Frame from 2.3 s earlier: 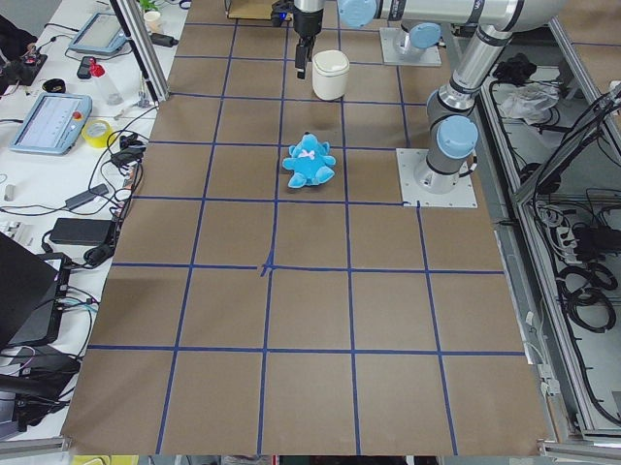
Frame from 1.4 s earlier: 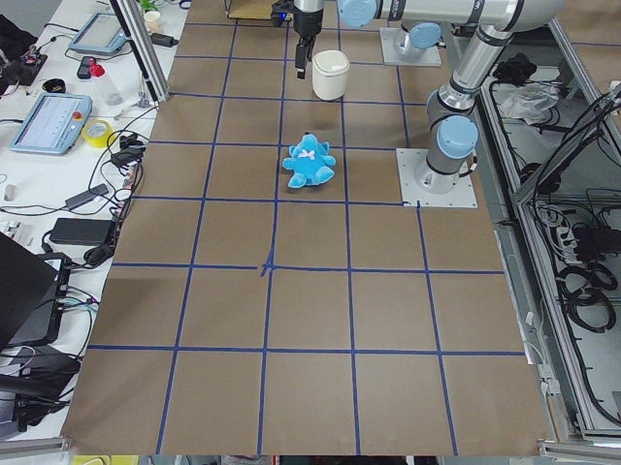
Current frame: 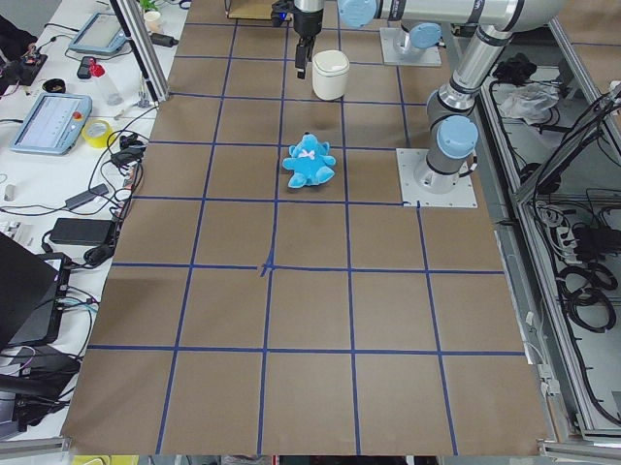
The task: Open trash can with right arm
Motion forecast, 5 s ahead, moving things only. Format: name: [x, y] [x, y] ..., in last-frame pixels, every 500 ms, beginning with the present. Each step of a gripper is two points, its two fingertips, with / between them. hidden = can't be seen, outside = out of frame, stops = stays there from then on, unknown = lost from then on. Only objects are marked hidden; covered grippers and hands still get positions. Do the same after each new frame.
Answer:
right gripper: outside outside outside outside outside outside [315, 31]/[316, 30] [319, 39]/[321, 38] [323, 47]/[325, 46] stops

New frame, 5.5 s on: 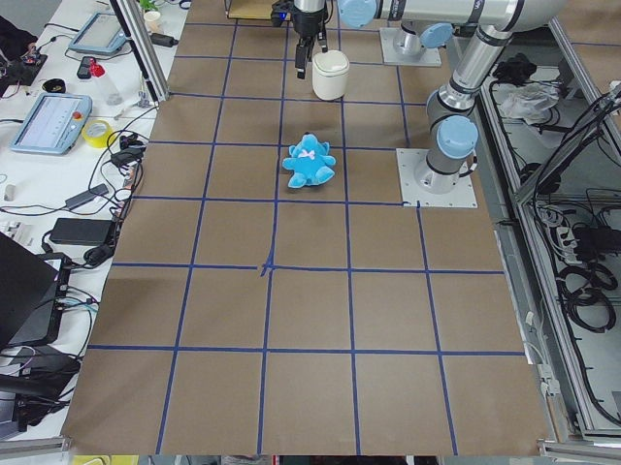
right gripper: [324, 52]/[326, 51] [325, 53]/[327, 52] [324, 52]/[326, 51] [321, 44]/[323, 43] [318, 37]/[320, 36] outside outside outside outside outside outside

